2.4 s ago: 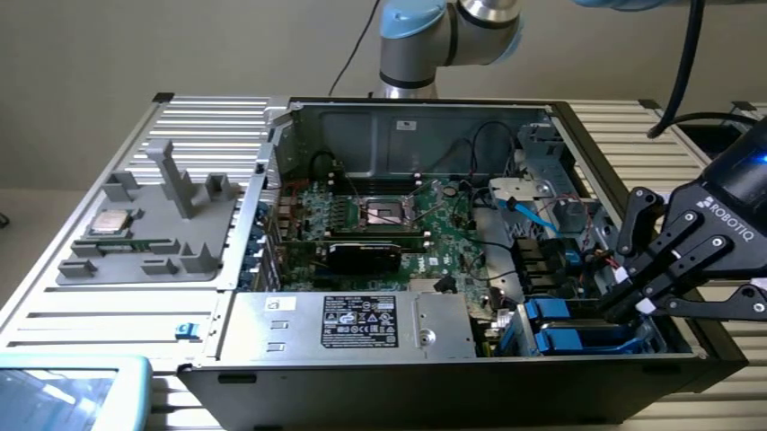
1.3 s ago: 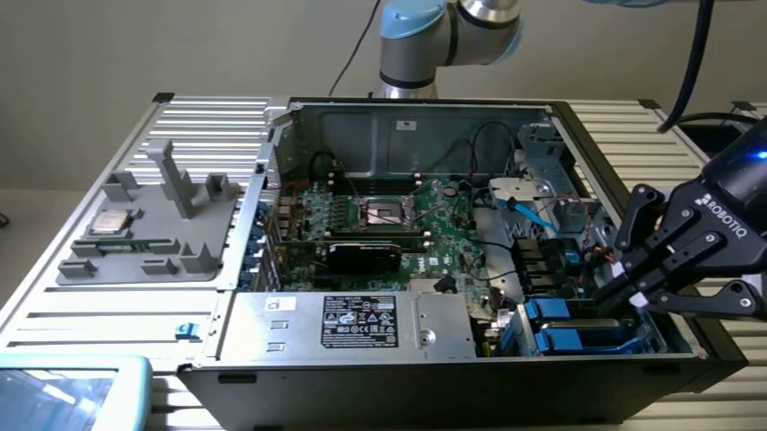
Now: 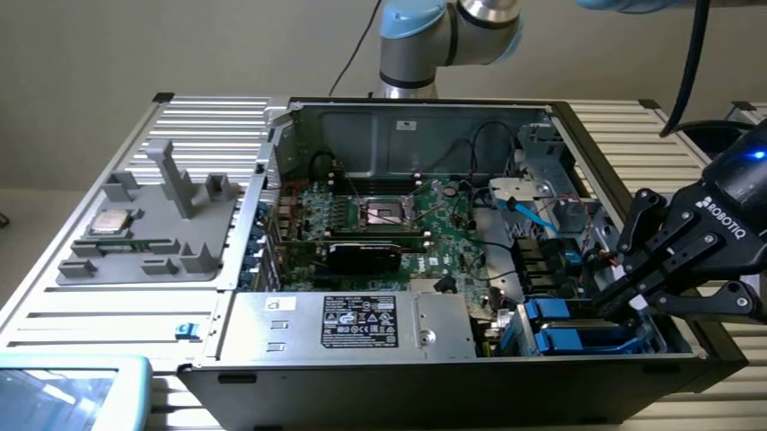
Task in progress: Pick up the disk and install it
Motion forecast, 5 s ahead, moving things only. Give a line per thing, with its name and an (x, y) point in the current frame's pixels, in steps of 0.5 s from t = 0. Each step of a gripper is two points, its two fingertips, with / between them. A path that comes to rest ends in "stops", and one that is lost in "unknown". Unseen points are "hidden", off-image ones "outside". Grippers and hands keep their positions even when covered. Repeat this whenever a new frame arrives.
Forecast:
gripper: (609, 314)/(606, 308) (608, 315)/(604, 309) (608, 312)/(604, 306) (609, 308)/(605, 302) (608, 306)/(605, 301) (609, 305)/(606, 299) (606, 302)/(603, 296) (605, 299)/(602, 293) stops

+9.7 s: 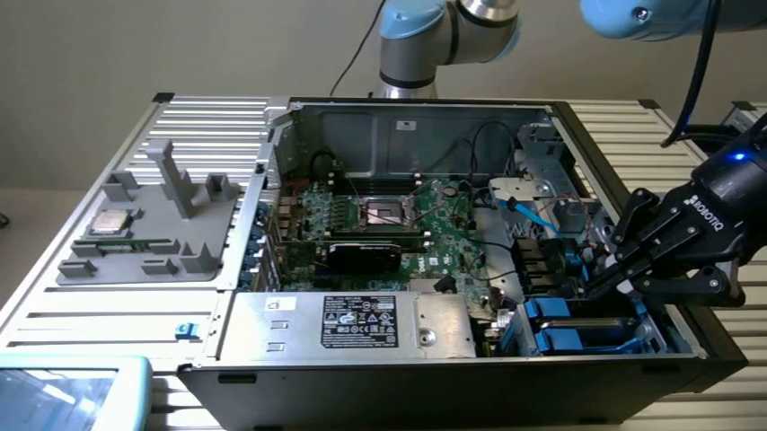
gripper: (598, 300)/(595, 295) (598, 301)/(595, 294) (607, 303)/(596, 280) (626, 299)/(603, 257) (641, 299)/(607, 242) (649, 291)/(613, 235) (665, 275)/(625, 218) (669, 271)/(627, 214) (669, 271)/(627, 214) (669, 271)/(627, 214) (663, 272)/(623, 215)

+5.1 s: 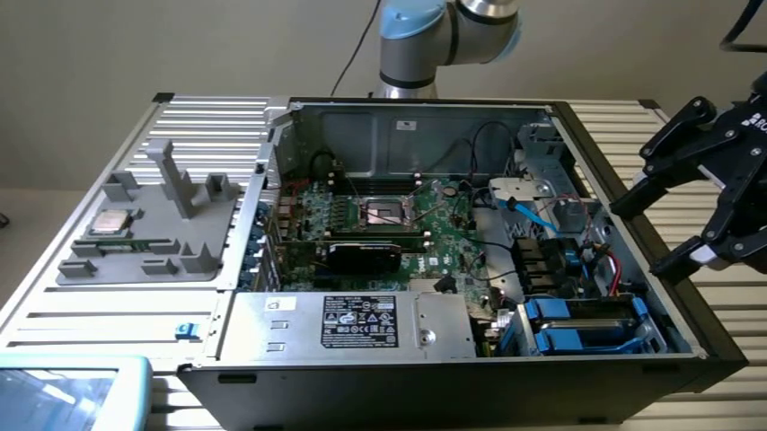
gripper: (661, 273)/(622, 216) (655, 277)/(617, 220) (651, 280)/(616, 223) (648, 284)/(614, 226) (646, 288)/(613, 229) (644, 293)/(612, 234) (644, 296)/(611, 237) (639, 298)/(606, 239) (649, 304)/(615, 245) (658, 309)/(622, 250) (661, 312)/(624, 253)

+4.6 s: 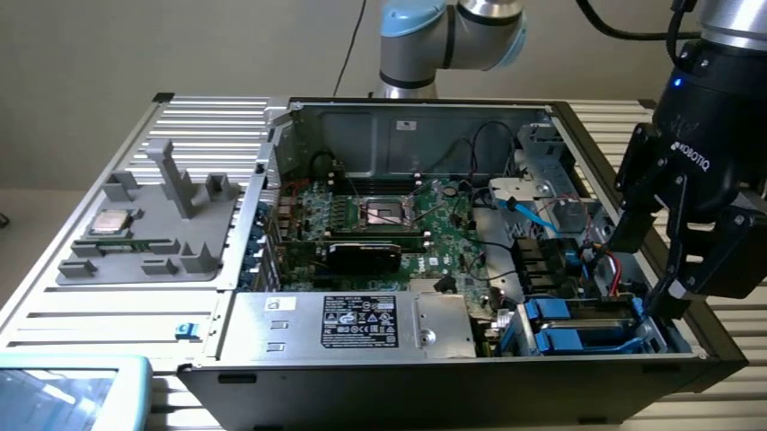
gripper: (660, 311)/(623, 251) (661, 312)/(624, 253) (656, 312)/(620, 253) (644, 303)/(610, 247) (636, 291)/(602, 238) (634, 287)/(599, 236) (626, 287)/(592, 237) (613, 289)/(580, 240) (603, 293)/(571, 244) (599, 297)/(567, 248) (599, 299)/(566, 249)

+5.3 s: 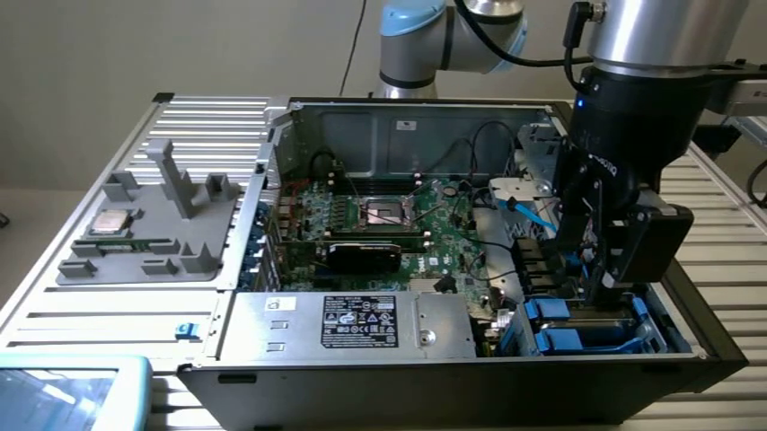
gripper: (599, 301)/(567, 251) (599, 301)/(568, 253) (598, 301)/(569, 257) (599, 302)/(571, 258) (598, 301)/(572, 258) (596, 299)/(573, 261) (596, 298)/(573, 260) (596, 296)/(574, 259) (595, 293)/(575, 258) (591, 284)/(577, 259) (588, 283)/(575, 258)

